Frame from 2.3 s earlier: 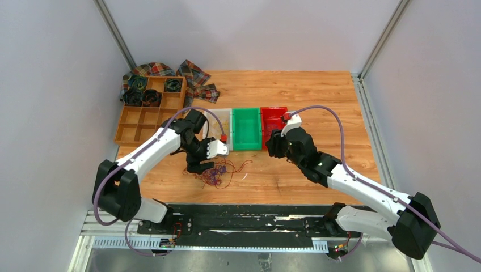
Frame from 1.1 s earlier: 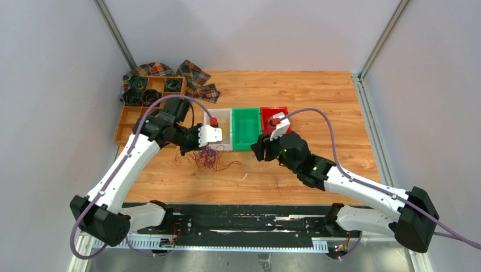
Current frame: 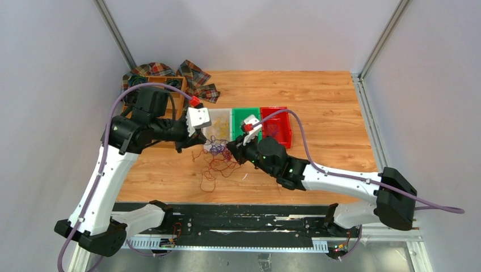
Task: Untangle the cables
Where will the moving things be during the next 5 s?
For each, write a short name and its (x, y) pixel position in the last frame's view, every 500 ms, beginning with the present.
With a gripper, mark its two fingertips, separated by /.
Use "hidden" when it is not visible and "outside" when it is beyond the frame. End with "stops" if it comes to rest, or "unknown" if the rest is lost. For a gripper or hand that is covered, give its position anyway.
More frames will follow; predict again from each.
purple cable: (216, 147) (216, 152) (207, 154) (218, 150) (221, 149) (220, 150) (218, 150) (219, 150) (222, 153) (216, 152) (217, 145)
purple cable: (219, 151) (220, 156) (208, 159) (220, 157) (219, 157) (217, 159) (213, 160) (212, 159) (213, 158) (210, 157) (216, 151)
robot's left gripper: (206, 141)/(206, 141) (202, 133)/(202, 133) (205, 127)/(205, 127) (205, 127)/(205, 127) (204, 132)/(207, 148) (211, 139)/(214, 151) (215, 143)/(217, 149) (216, 144)/(216, 144) (217, 140)/(217, 140) (218, 138)/(218, 138) (218, 128)/(218, 128)
robot's right gripper: (226, 144)/(227, 143) (239, 150)/(248, 144) (215, 143)/(226, 132) (212, 145)/(213, 144) (215, 139)/(215, 139) (212, 140)/(213, 140) (208, 142)/(208, 142) (207, 141)/(208, 138) (219, 147)/(225, 137) (208, 147)/(219, 134) (214, 143)/(224, 135)

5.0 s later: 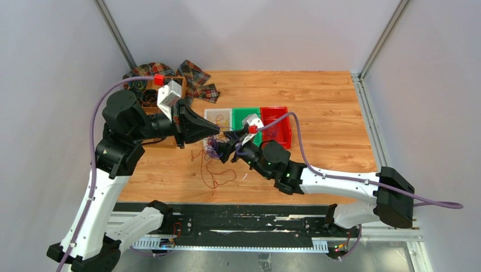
red cable: (213, 168) (220, 163) (228, 169) (231, 172) stops
purple cable: (215, 145) (227, 140) (211, 120) (157, 72) (147, 45) (217, 95) (249, 90) (275, 81) (286, 80) (283, 90) (274, 112)
purple cable: (213, 150) (240, 161) (254, 171) (258, 179) (256, 171) stops
robot's left gripper: (219, 130)/(219, 130) (205, 111)/(205, 111) (167, 60)/(167, 60) (92, 12)/(92, 12) (115, 13)/(115, 13) (200, 53)/(200, 53) (244, 61)/(244, 61) (272, 46)/(272, 46) (293, 48)/(293, 48) (287, 65)/(287, 65) (275, 87)/(275, 87)
robot's right gripper: (211, 142)/(222, 132) (240, 157)/(249, 152) (258, 166)/(269, 160) (262, 172)/(275, 165) (260, 167)/(274, 159) (237, 140)/(254, 130) (258, 125)/(275, 120) (283, 123)/(299, 123) (295, 127)/(310, 129) (300, 128)/(314, 131) (304, 130)/(317, 133)

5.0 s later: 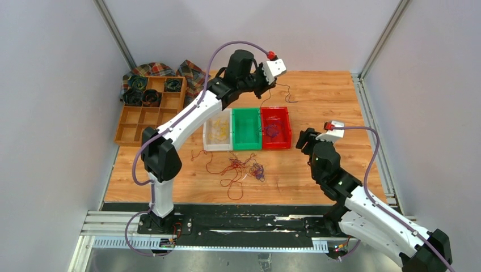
purple cable: (274, 109) (274, 129) (274, 133) stops
robot's left gripper: (276, 85)/(276, 85) (276, 107)/(276, 107) (274, 115)/(274, 115) (271, 113)/(276, 132) (250, 83)/(260, 103) (214, 87)/(228, 104) (213, 88)/(226, 107) (211, 86)/(224, 106) (210, 88)/(222, 109) (209, 88)/(222, 109) (206, 92)/(219, 113)
robot's right gripper: (303, 130)/(316, 134) (309, 127)/(321, 131) (314, 131)/(323, 135) (315, 131)/(323, 134) (286, 128)/(298, 129) (264, 129)/(273, 128) (263, 132)/(269, 131) (271, 121)/(271, 121) (266, 134)/(280, 130) (271, 133)/(272, 133) (282, 119)/(282, 118)

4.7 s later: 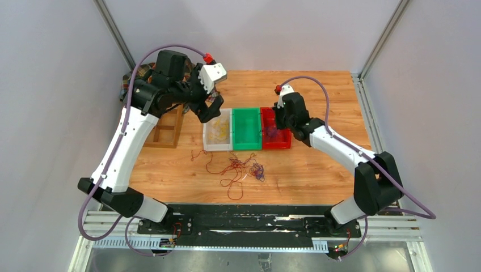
robot's left gripper: (208, 92)/(220, 113) (206, 92)/(219, 113) (203, 92)/(218, 112) (201, 92)/(216, 112) (190, 88)/(207, 108) (189, 92)/(205, 112) (188, 92)/(205, 112) (190, 94)/(205, 115) (197, 113)/(208, 134) (210, 145)/(215, 164) (226, 163)/(229, 174)
robot's right gripper: (276, 119)/(276, 119) (281, 123)/(282, 122) (273, 121)/(273, 121) (267, 121)/(277, 117) (266, 118)/(282, 113) (265, 132)/(278, 129) (274, 130)/(274, 130) (272, 129)/(282, 127) (263, 145)/(277, 142) (259, 165)/(261, 165) (260, 163)/(261, 163)

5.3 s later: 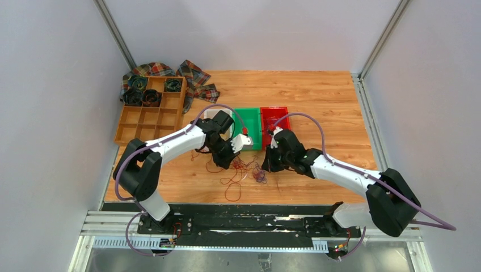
red cable: (233, 171) (220, 165) (205, 163) (212, 163) (225, 164) (236, 164) (227, 165) (216, 170) (212, 164) (209, 162) (209, 161)
purple cable: (259, 175) (249, 166) (251, 151) (246, 150) (240, 153) (232, 154) (222, 146) (205, 138) (197, 126) (192, 124) (191, 123)
robot's left gripper: (228, 168)/(228, 168) (188, 158)/(188, 158) (152, 161)/(152, 161) (146, 158)/(147, 160) (163, 123)/(173, 145) (208, 127)/(213, 148) (216, 123)/(223, 139) (219, 128)/(220, 128) (210, 111)/(210, 111) (204, 106)/(204, 106) (203, 106)/(203, 106)
robot's right gripper: (262, 167)/(263, 167) (268, 160)/(269, 160) (287, 141)/(287, 141) (305, 125)/(305, 125) (252, 127)/(252, 127) (223, 131)/(223, 130) (208, 111)/(209, 111) (203, 115)/(208, 109) (228, 137)/(240, 126) (201, 143)/(215, 131) (200, 136)/(212, 127)

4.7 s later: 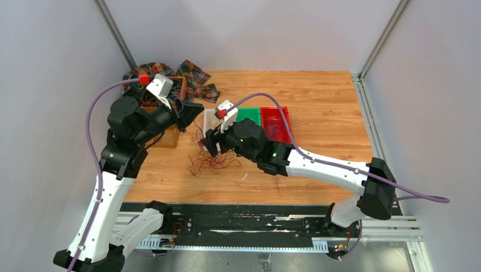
red cable: (209, 162) (210, 160) (215, 158) (218, 160) (217, 161) (222, 162) (205, 166) (199, 168) stops
purple cable: (192, 124) (191, 122) (193, 121) (191, 117) (187, 118) (192, 122) (183, 126) (177, 124) (175, 120) (174, 117) (174, 117)
robot's left gripper: (203, 106)/(203, 106) (203, 107)/(203, 107) (202, 108)/(202, 108) (198, 106)/(198, 106) (186, 98)/(186, 98) (202, 107)/(202, 107) (199, 110)/(199, 110) (194, 104)/(194, 104) (188, 95)/(188, 95) (186, 91)/(186, 91) (186, 91)/(186, 91)
robot's right gripper: (201, 140)/(214, 129) (201, 130)/(209, 125) (211, 123)/(217, 120) (227, 124)/(227, 124) (250, 126)/(250, 126) (223, 129)/(223, 128) (231, 129)/(241, 122) (215, 150)/(221, 142) (200, 161)/(205, 154) (191, 157)/(198, 150) (185, 146)/(192, 140)

